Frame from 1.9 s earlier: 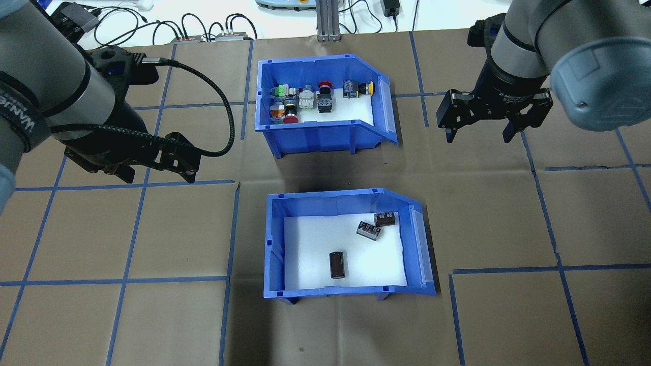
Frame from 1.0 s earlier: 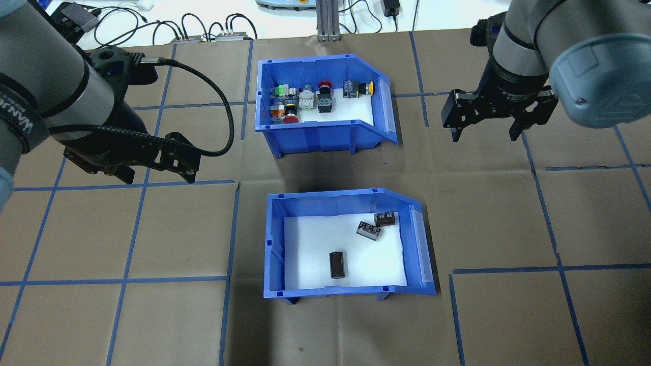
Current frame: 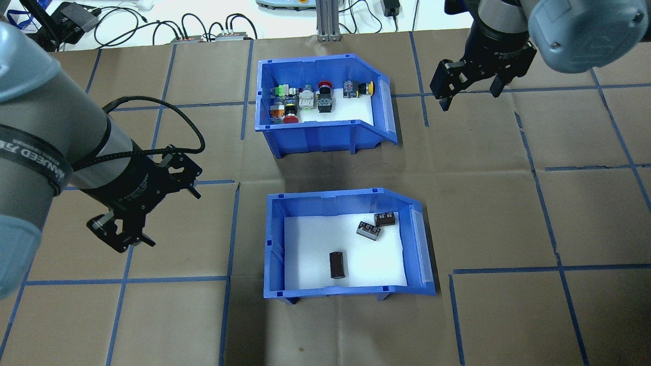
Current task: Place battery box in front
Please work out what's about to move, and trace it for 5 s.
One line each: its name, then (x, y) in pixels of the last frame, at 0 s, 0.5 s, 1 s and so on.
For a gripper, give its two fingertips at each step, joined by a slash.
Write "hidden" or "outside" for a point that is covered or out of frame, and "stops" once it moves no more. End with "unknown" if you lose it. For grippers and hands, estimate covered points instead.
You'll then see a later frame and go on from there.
blue bin with black batteries: (348, 244) (348, 244) (348, 244) (348, 244) (348, 244) (348, 244) (348, 243) (347, 239) (327, 225) (288, 195) (257, 143)
blue bin with colorful push buttons: (324, 105) (324, 105) (324, 105) (324, 105) (324, 105) (324, 105) (325, 104) (325, 101) (343, 85) (403, 60) (471, 55)
robot's left gripper: (152, 238)/(195, 197) (218, 288)/(240, 236) (286, 319)/(292, 266) (313, 320)/(314, 269) (319, 316)/(320, 267) (328, 314)/(329, 275) (332, 296)/(332, 296) (332, 291)/(332, 291) (307, 276)/(307, 276) (267, 242)/(267, 242) (232, 188)/(232, 188)
robot's right gripper: (445, 108)/(492, 95) (426, 87)/(457, 63) (364, 102)/(379, 71) (314, 118)/(319, 86) (304, 141)/(306, 109) (308, 149)/(310, 122) (313, 140)/(314, 134) (313, 131)/(313, 129) (331, 112)/(331, 110) (392, 85)/(392, 83) (465, 77)/(465, 74)

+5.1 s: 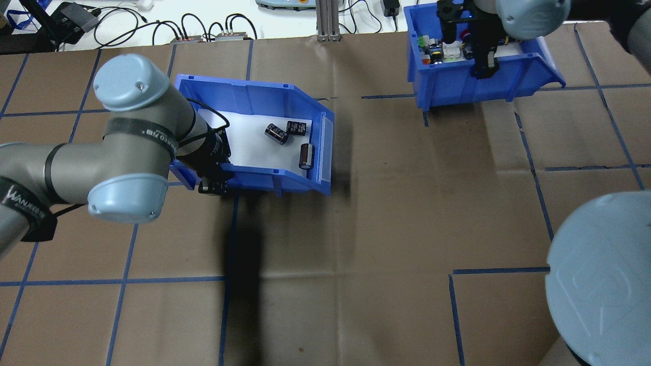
blue bin with black batteries: (252, 135) (282, 95) (324, 89) (335, 93) (336, 94) stops
blue bin with colorful push buttons: (482, 54) (526, 79) (538, 115) (531, 140) (530, 146) (527, 153) (505, 172) (466, 191) (421, 202) (388, 208) (376, 215)
robot's left gripper: (232, 177)/(232, 177) (265, 132)/(265, 132) (310, 122)/(310, 122) (320, 127)/(320, 127) (320, 132)/(320, 120) (316, 143)/(315, 116) (291, 125)/(298, 95) (225, 113)/(254, 82) (162, 126)/(214, 110) (150, 153)/(203, 159) (139, 168)/(193, 176)
robot's right gripper: (476, 78)/(476, 76) (530, 100)/(529, 98) (543, 144)/(541, 141) (539, 174)/(538, 170) (537, 182)/(536, 179) (535, 189)/(534, 186) (511, 213)/(510, 209) (463, 234)/(462, 231) (411, 250)/(411, 246) (378, 255)/(378, 250) (366, 266)/(365, 251)

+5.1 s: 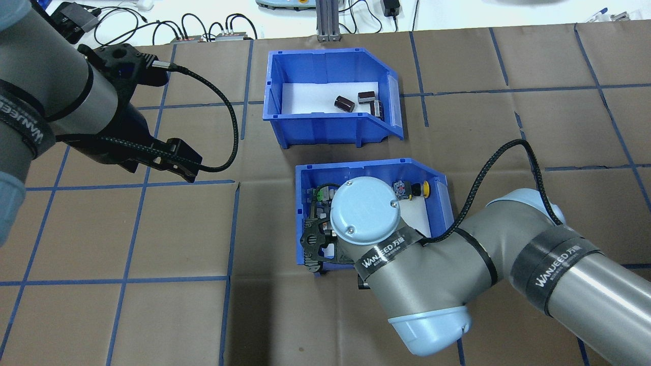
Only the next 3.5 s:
robot's right gripper: (365, 273)/(364, 246) (358, 278)/(356, 233) (366, 242)/(368, 196) (406, 183)/(428, 145) (440, 134)/(488, 119) (450, 122)/(505, 122) (450, 127)/(504, 128) (450, 127)/(504, 128)

